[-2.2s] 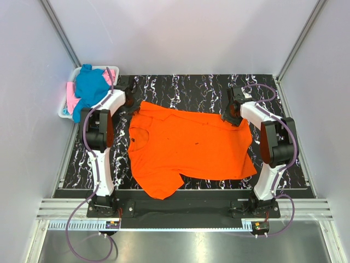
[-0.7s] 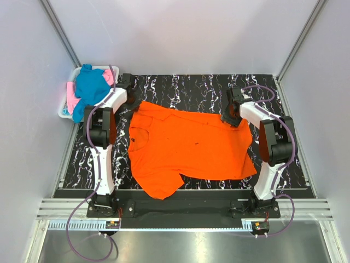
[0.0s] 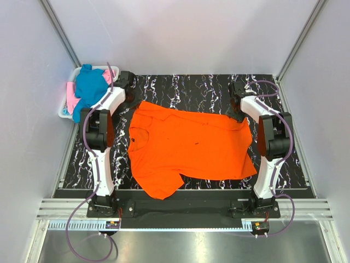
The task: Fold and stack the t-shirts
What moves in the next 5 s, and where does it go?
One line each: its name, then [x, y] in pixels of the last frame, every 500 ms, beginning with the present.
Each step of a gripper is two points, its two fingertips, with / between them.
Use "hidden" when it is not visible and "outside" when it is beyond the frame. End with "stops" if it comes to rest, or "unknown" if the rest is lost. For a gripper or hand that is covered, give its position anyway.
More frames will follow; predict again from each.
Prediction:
robot's right gripper: [230, 117]/[238, 121] [230, 118]/[237, 122] [229, 118]/[237, 122] [229, 118]/[237, 122] [229, 118]/[237, 122] [229, 118]/[236, 122] [229, 118]/[236, 122] [231, 119]/[238, 124] [238, 121]/[246, 126] [237, 126]/[244, 131] [236, 127]/[242, 131]

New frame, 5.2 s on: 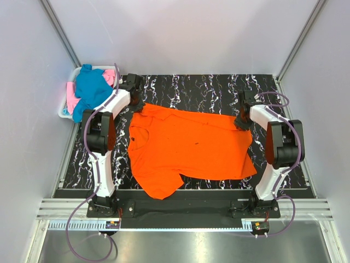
robot's right gripper: [238, 127]/[240, 129] [237, 126]/[237, 126] [236, 114]/[236, 114] [233, 114]/[236, 116] [237, 112]/[240, 114] [238, 111]/[241, 113] [238, 117]/[241, 119] [237, 116]/[241, 117] [234, 114]/[238, 116] [236, 114]/[236, 114] [240, 113]/[240, 113]

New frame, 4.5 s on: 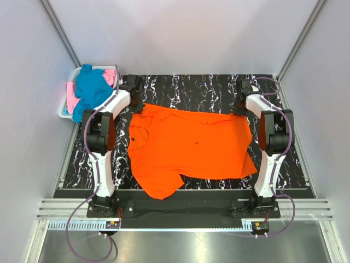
robot's left gripper: [140, 112]/[140, 112] [137, 111]/[137, 111] [139, 119]/[139, 119] [133, 122]/[133, 122] [139, 140]/[139, 140] [132, 143]/[136, 141] [148, 129]/[151, 127] [153, 133]/[156, 131] [151, 132]/[154, 131] [149, 124]/[152, 123] [148, 119]/[154, 116]
robot's right gripper: [236, 114]/[236, 114] [240, 113]/[240, 113] [244, 124]/[244, 124] [247, 128]/[247, 128] [246, 135]/[246, 135] [246, 137]/[250, 139] [240, 130]/[244, 133] [234, 135]/[238, 137] [232, 131]/[236, 134] [230, 124]/[235, 126] [228, 119]/[235, 122]

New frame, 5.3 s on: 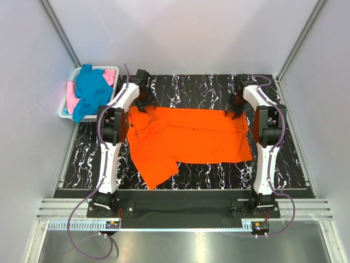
robot's left gripper: [147, 112]/[155, 108] [153, 101]/[161, 97] [148, 92]/[157, 88] [155, 114]/[157, 112] [158, 123]/[160, 121] [156, 128]/[159, 127] [155, 122]/[158, 120] [154, 123]/[158, 122] [155, 124]/[158, 123] [157, 123]/[157, 123] [157, 119]/[157, 119]
robot's right gripper: [226, 115]/[232, 118] [224, 109]/[230, 111] [226, 101]/[233, 104] [220, 117]/[226, 120] [219, 125]/[225, 128] [219, 126]/[225, 129] stops

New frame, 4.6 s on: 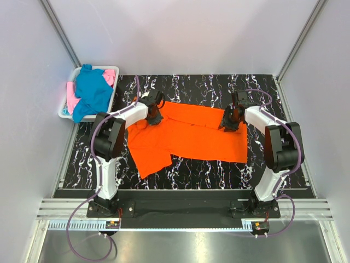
robot's left gripper: [157, 123]/[157, 123] [158, 119]/[158, 119] [155, 135]/[157, 134] [152, 127]/[153, 127] [145, 126]/[146, 126] [142, 129]/[143, 128] [133, 129]/[134, 129] [135, 130]/[137, 129] [138, 130]/[140, 130] stops

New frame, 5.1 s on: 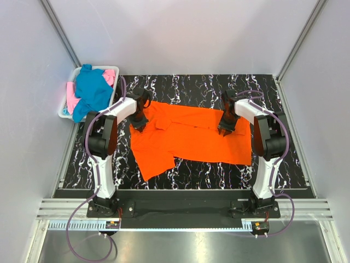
robot's left gripper: [141, 131]/[141, 131] [137, 130]/[137, 130] [135, 131]/[137, 130] [140, 132]/[143, 130] [140, 133]/[143, 132] [141, 132]/[141, 132] [135, 134]/[135, 134] [129, 134]/[136, 131] [129, 142]/[136, 138] [138, 161]/[146, 157] [144, 180]/[151, 177]
robot's right gripper: [220, 134]/[224, 135] [220, 134]/[224, 135] [220, 134]/[224, 135] [220, 134]/[224, 135] [220, 134]/[224, 135] [220, 134]/[224, 135] [220, 134]/[224, 135] [221, 134]/[226, 137] [228, 138]/[237, 143] [231, 151]/[240, 157] [231, 150]/[239, 156]

